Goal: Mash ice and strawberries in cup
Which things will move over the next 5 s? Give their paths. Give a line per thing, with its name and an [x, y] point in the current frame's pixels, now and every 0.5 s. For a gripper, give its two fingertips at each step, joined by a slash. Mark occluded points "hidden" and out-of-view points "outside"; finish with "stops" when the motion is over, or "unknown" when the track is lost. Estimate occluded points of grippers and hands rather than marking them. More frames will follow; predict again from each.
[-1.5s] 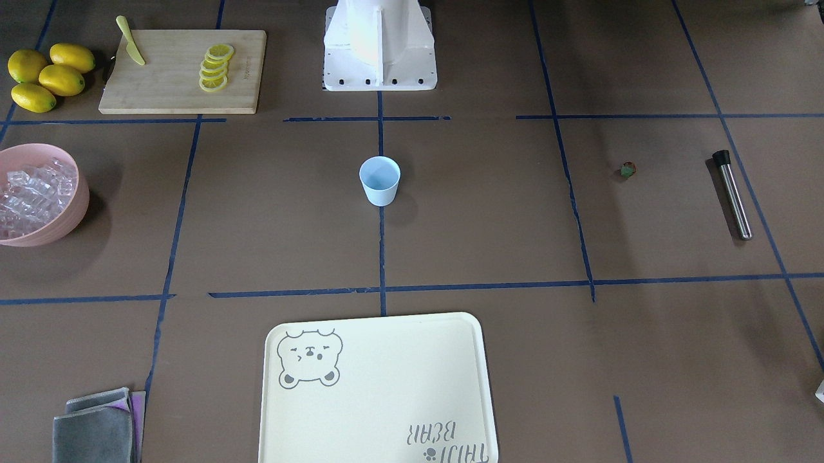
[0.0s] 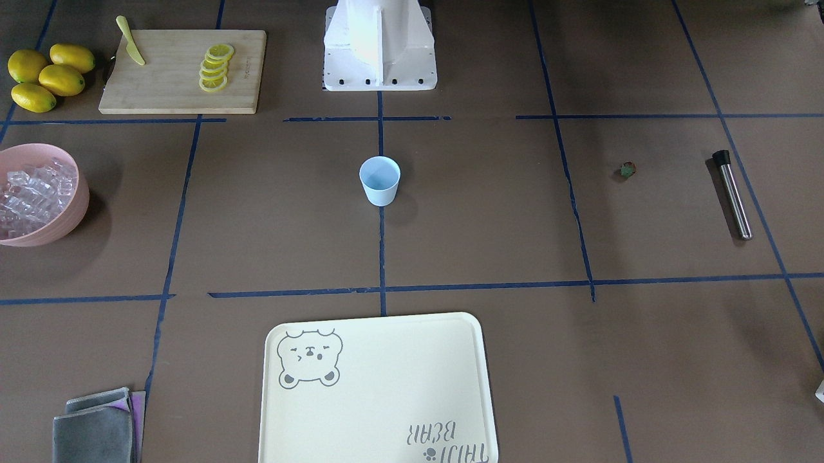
robot's right gripper: outside outside outside outside [18, 158]/outside [26, 161]/outside [32, 172]/outside [30, 175]/outside [34, 174]/[2, 180] stops

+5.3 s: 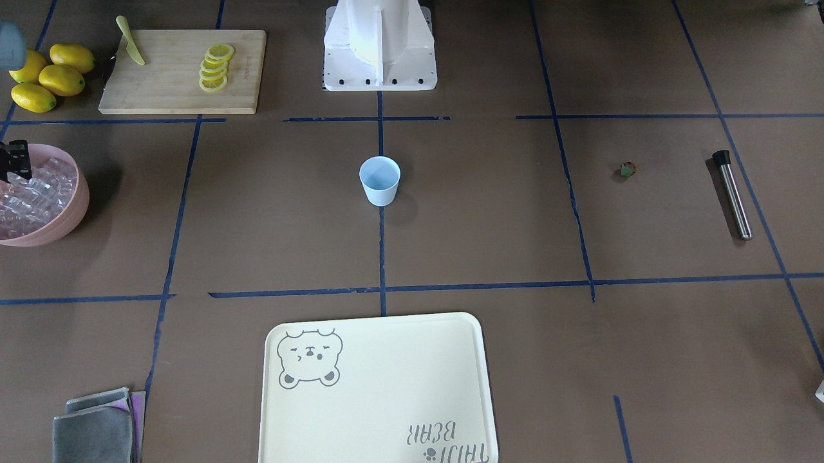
robot's right gripper: [28, 175]/[13, 179] outside outside [72, 174]/[53, 178] [237, 154]/[221, 156] [359, 160]/[344, 159] [378, 162]/[364, 162] [381, 163]/[368, 162] [387, 164]/[372, 164] [396, 164]/[364, 163] [402, 160]/[353, 159]

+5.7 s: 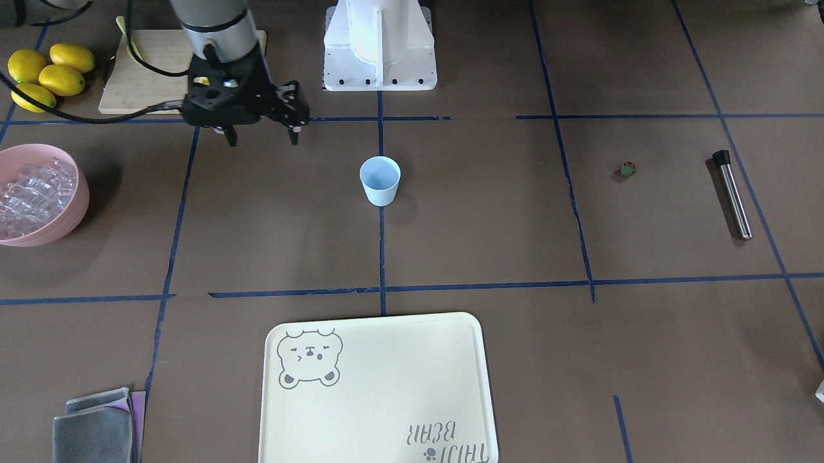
robot's right gripper: [298, 142]/[243, 144] [178, 140]/[119, 141] [83, 153]/[28, 150] [55, 172]/[2, 166] [47, 181]/outside [45, 189]/outside [56, 188]/[14, 181] [59, 188]/[21, 182] [57, 189]/[20, 182] [54, 189]/[23, 184] [48, 187]/[35, 185]

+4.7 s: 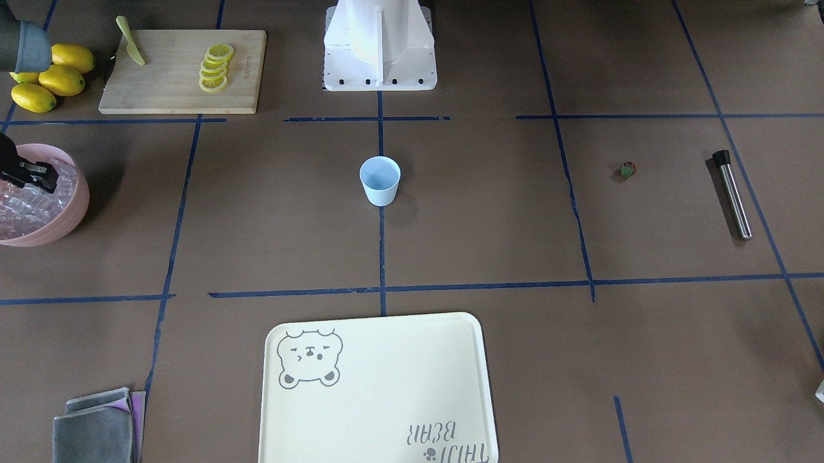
clear ice cube: [35, 189] [26, 180] [106, 176] [198, 173] [289, 170] [330, 169] [359, 168] [380, 170] [379, 178] stops
robot's right gripper: [49, 188]/[32, 186] [43, 182]/[31, 180] [71, 177]/[57, 177] [199, 173]/[186, 173] [315, 167]/[303, 167] [378, 160]/[367, 159] [386, 166]/[375, 165] [385, 165]/[373, 164] [395, 164]/[364, 162] [399, 163]/[352, 159] [312, 159]/[259, 157]

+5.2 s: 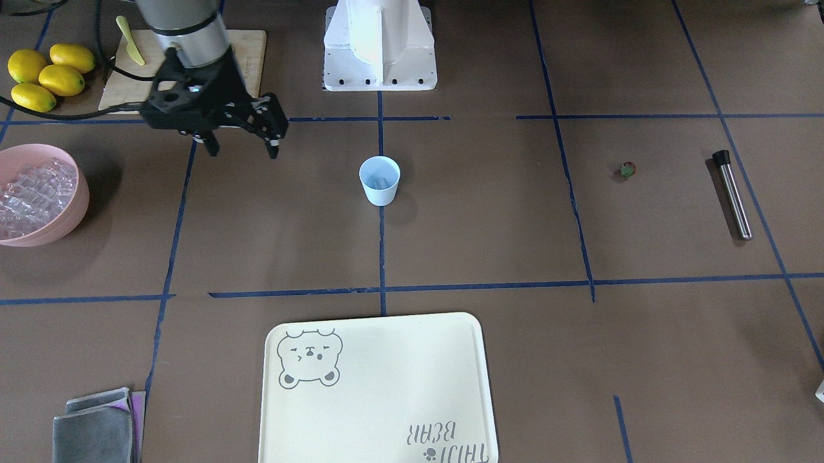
clear ice cube: [15, 207] [15, 207] [15, 207] [15, 207] [15, 207] [15, 207] [15, 207] [15, 207] [15, 207] [17, 207] [33, 205]
robot's right gripper: [270, 155]/[215, 154] [146, 163]/[88, 163] [57, 181]/[2, 182] [31, 196]/outside [27, 204]/outside [43, 203]/outside [42, 204]/outside [39, 206]/[3, 202] [37, 207]/[6, 203] [35, 208]/[8, 205] [25, 212]/[12, 211]

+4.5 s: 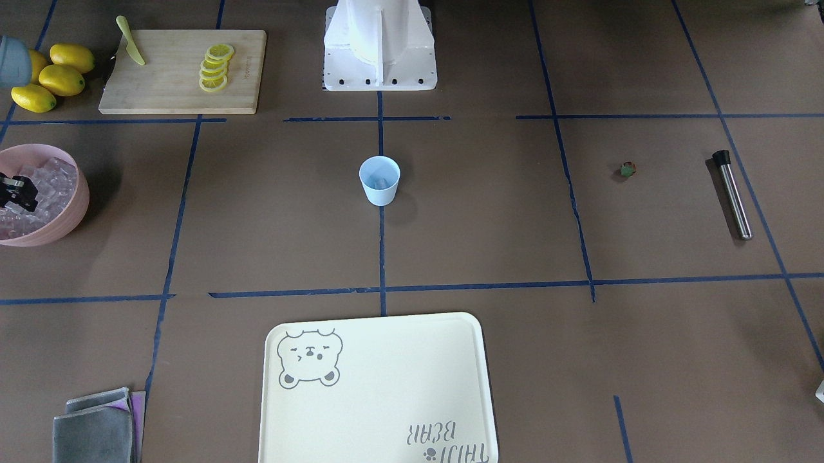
clear ice cube: [15, 207] [32, 205] [48, 203] [115, 193] [234, 174] [353, 155] [363, 163] [371, 171] [379, 179] stops
robot's left gripper: outside outside outside outside outside outside outside outside outside outside outside/[779, 150]
robot's right gripper: [35, 208]/[7, 204] [26, 212]/[13, 211] [26, 200]/[13, 199] [131, 195]/[118, 196] [278, 164]/[266, 164] [360, 155]/[348, 155] [378, 162]/[367, 162] [384, 164]/[372, 164] [394, 162]/[366, 161] [397, 160]/[348, 159] [325, 172]/[271, 173]

